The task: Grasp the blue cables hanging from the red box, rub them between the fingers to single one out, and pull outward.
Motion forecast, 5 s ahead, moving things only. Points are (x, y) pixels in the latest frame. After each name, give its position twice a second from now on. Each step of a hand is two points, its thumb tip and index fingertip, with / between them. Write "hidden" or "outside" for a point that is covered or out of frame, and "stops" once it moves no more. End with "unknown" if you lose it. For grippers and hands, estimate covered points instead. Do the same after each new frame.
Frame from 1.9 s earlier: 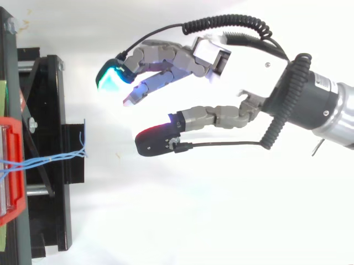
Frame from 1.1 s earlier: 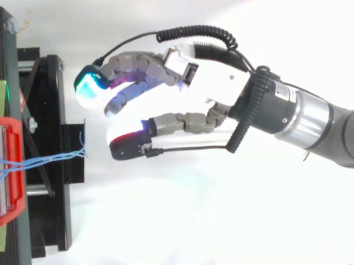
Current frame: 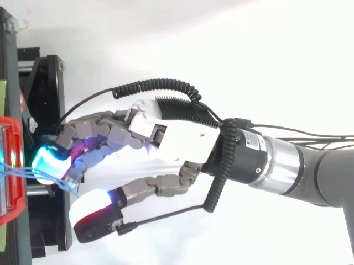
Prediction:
blue cables: (50, 178) (52, 184) (58, 186) (64, 188) (64, 193) (64, 200) (64, 210) (64, 203) (63, 195) (65, 192) (68, 185)
five-fingered robot hand: (71, 218)/(44, 182) (69, 227)/(50, 197) (64, 222)/(45, 196) (60, 216)/(39, 195) (64, 222)/(47, 203) (65, 231)/(51, 215) (59, 240)/(44, 229) (59, 238)/(48, 228) (59, 236)/(50, 225) (61, 228)/(55, 220) (68, 211)/(65, 208)

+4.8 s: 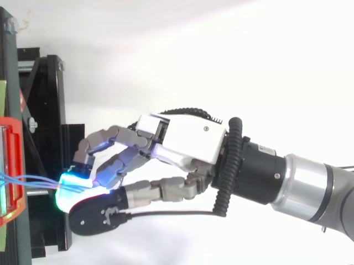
blue cables: (67, 186) (69, 183) (71, 181) (70, 183) (70, 184) (68, 188) (66, 192) (69, 188) (77, 191) (75, 193) (73, 194)
five-fingered robot hand: (69, 214)/(66, 210) (65, 206)/(64, 204) (61, 201)/(62, 200) (57, 204)/(58, 205) (51, 204)/(54, 208) (47, 210)/(49, 211) (46, 221)/(44, 215) (41, 202)/(45, 209) (50, 221)/(42, 213) (50, 218)/(47, 213) (50, 216)/(51, 212)

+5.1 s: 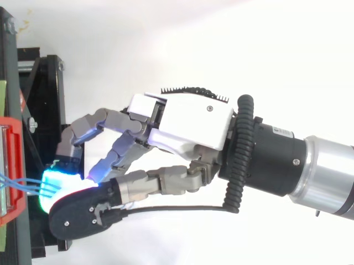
blue cables: (73, 194) (77, 196) (74, 195) (73, 196) (72, 197) (73, 196) (76, 191) (79, 186) (83, 184) (85, 183) (85, 181)
five-fingered robot hand: (50, 215)/(52, 212) (60, 228)/(55, 216) (52, 218)/(54, 214) (61, 223)/(58, 214) (71, 228)/(62, 213) (76, 225)/(66, 209) (77, 212)/(71, 202) (77, 199)/(76, 194) (83, 197)/(77, 190) (84, 196)/(77, 189) (74, 184)/(77, 188)

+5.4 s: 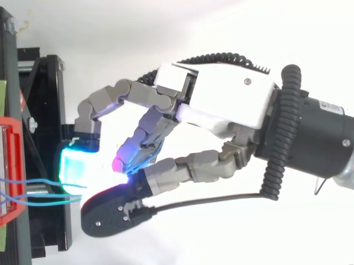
blue cables: (85, 190) (88, 194) (90, 195) (91, 192) (92, 186) (92, 183) stops
five-fingered robot hand: (81, 209)/(72, 193) (90, 219)/(80, 201) (94, 224)/(84, 204) (89, 221)/(77, 204) (82, 213)/(72, 199) (78, 208)/(76, 194) (72, 183)/(76, 193) (73, 187)/(79, 192) (73, 191)/(81, 191) (74, 193)/(83, 192) (72, 183)/(84, 189)

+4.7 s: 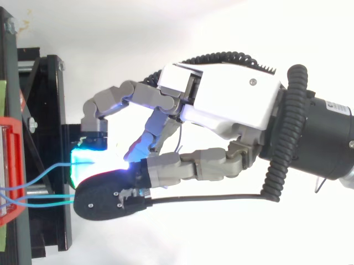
blue cables: (92, 183) (91, 183) (90, 183) (88, 182) (85, 182) (83, 181) (79, 181) (65, 179) (72, 179) (64, 179) (65, 179)
five-fingered robot hand: (74, 194)/(84, 192) (71, 176)/(84, 188) (73, 184)/(86, 187) (82, 185)/(93, 184) (94, 182)/(102, 180) (107, 180)/(112, 176) (113, 179)/(116, 175) stops

